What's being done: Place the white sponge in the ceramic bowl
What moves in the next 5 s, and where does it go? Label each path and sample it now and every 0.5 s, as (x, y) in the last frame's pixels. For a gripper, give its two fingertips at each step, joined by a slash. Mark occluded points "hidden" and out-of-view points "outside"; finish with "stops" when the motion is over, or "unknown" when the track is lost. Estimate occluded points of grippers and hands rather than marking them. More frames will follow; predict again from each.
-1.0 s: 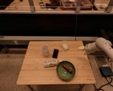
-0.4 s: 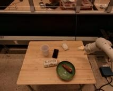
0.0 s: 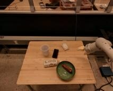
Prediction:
robot's right gripper: (84, 54)/(77, 50) (84, 54)/(77, 50) (83, 54)/(77, 50) (83, 54)/(77, 50) (83, 52)/(75, 49) (73, 44)/(65, 45) (68, 41)/(61, 43) (70, 41)/(63, 43) (71, 42)/(64, 44) (70, 43)/(64, 46) (69, 44)/(62, 46)

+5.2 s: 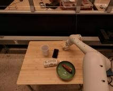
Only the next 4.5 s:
white sponge: (65, 47) (66, 46) (65, 47) (64, 53) (63, 59) (62, 67) (62, 73) (62, 75) (62, 74) (63, 74)
robot's right gripper: (68, 45)/(62, 47) (67, 46)/(63, 48) (67, 47)/(66, 47) (70, 55)/(70, 56) (68, 58)/(67, 58) (62, 68)/(61, 69) (63, 75)/(62, 76) (65, 74)/(60, 80) (66, 69)/(59, 79) (68, 68)/(60, 77)

